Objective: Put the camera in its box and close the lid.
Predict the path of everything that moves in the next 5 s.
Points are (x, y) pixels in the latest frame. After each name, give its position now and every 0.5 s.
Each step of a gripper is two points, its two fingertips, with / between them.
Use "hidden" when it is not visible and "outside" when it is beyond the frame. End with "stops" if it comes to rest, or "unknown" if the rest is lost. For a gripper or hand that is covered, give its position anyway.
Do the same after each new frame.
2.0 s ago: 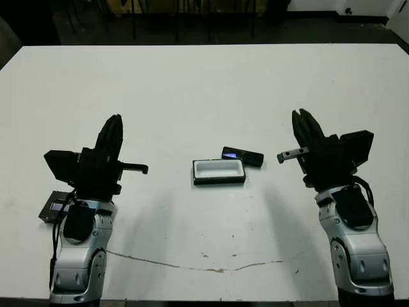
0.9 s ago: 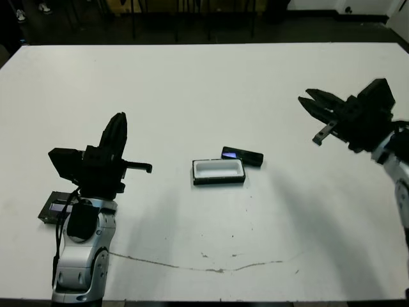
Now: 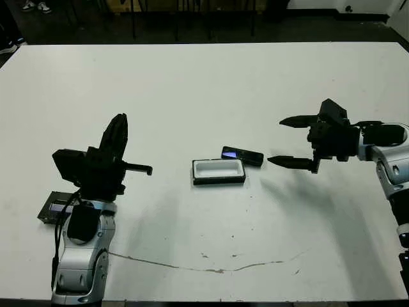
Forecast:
small black camera: (243, 157) (243, 157) (243, 157) (243, 157) (243, 157) (243, 157) (245, 156) (263, 116) (236, 140) (224, 160) (224, 163)
right gripper: (279, 123)/(267, 159) (272, 127)/(261, 166) (266, 133)/(256, 172) (261, 137)/(251, 175) (256, 143)/(247, 170) (252, 151)/(243, 162) (254, 151)/(249, 163) (272, 115)/(267, 128) (246, 131)/(245, 148) (232, 150)/(235, 167) (232, 153)/(235, 170)

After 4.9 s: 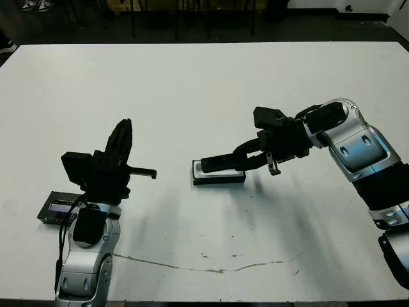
small black camera: (224, 162) (225, 164) (221, 166) (217, 168) stops
left gripper: (130, 119)/(125, 120) (130, 119)/(125, 120) (130, 121)/(125, 122) (130, 123)/(125, 124) (130, 123)/(125, 124) (130, 123)/(125, 124) (121, 127)/(118, 133) (100, 137)/(98, 158) (78, 146)/(79, 183) (73, 163)/(71, 207) (79, 185)/(72, 231)
right gripper: (232, 153)/(235, 169) (233, 154)/(235, 171) (229, 156)/(231, 172) (225, 158)/(227, 174) (225, 144)/(228, 166) (246, 105)/(236, 141) (268, 80)/(248, 121) (274, 98)/(261, 125) (280, 117)/(274, 129) (283, 125)/(279, 131) (284, 126)/(280, 132)

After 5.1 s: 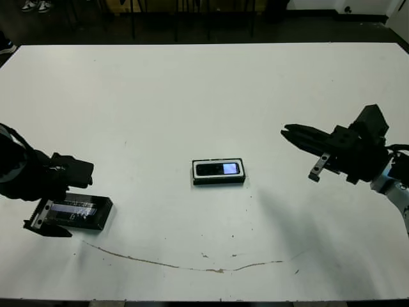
black box lid: (75, 211) (75, 211) (75, 211) (88, 190) (101, 170) (123, 153) (158, 143) (178, 152) (182, 156) (191, 157) (196, 160)
left gripper: (81, 189)/(72, 236) (81, 193)/(72, 240) (70, 197)/(58, 244) (83, 180)/(79, 218) (96, 162)/(100, 192) (118, 148)/(126, 171) (152, 138)/(160, 159) (172, 148)/(176, 167) (176, 150)/(180, 171) (185, 152)/(187, 171) (191, 152)/(191, 171)
right gripper: (284, 126)/(281, 132) (283, 127)/(279, 132) (283, 127)/(280, 132) (280, 129)/(277, 134) (278, 131)/(275, 136) (274, 133)/(271, 138) (268, 136)/(265, 141) (268, 133)/(265, 138) (268, 134)/(265, 139) stops

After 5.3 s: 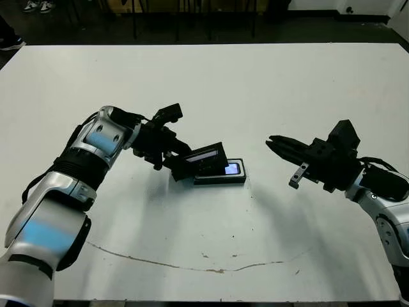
black box lid: (199, 162) (201, 164) (200, 167) (204, 168) (210, 168) (217, 169) (224, 170) (225, 171) (224, 171) (223, 171) (219, 170)
left gripper: (194, 153)/(194, 171) (196, 155)/(195, 173) (195, 156)/(194, 175) (198, 156)/(198, 175) (205, 156)/(204, 175) (212, 157)/(211, 175) (219, 158)/(217, 175) (220, 159)/(218, 176) (218, 159)/(217, 176) (217, 158)/(216, 182) (213, 163)/(221, 185)

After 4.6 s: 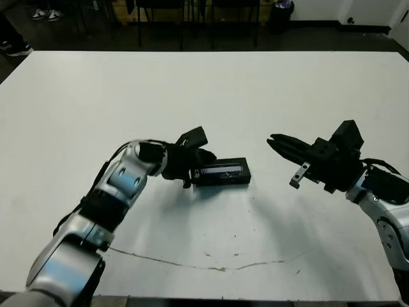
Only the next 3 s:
left gripper: (217, 158)/(215, 183) (212, 164)/(223, 186) (180, 147)/(199, 173) (161, 133)/(182, 158) (192, 126)/(195, 134) (217, 143)/(213, 144) (227, 157)/(222, 156)
right gripper: (270, 135)/(267, 140) (268, 136)/(265, 141) (268, 137)/(265, 141) (271, 134)/(268, 139) (287, 122)/(282, 125) (298, 116)/(293, 118) (300, 116)/(294, 118)

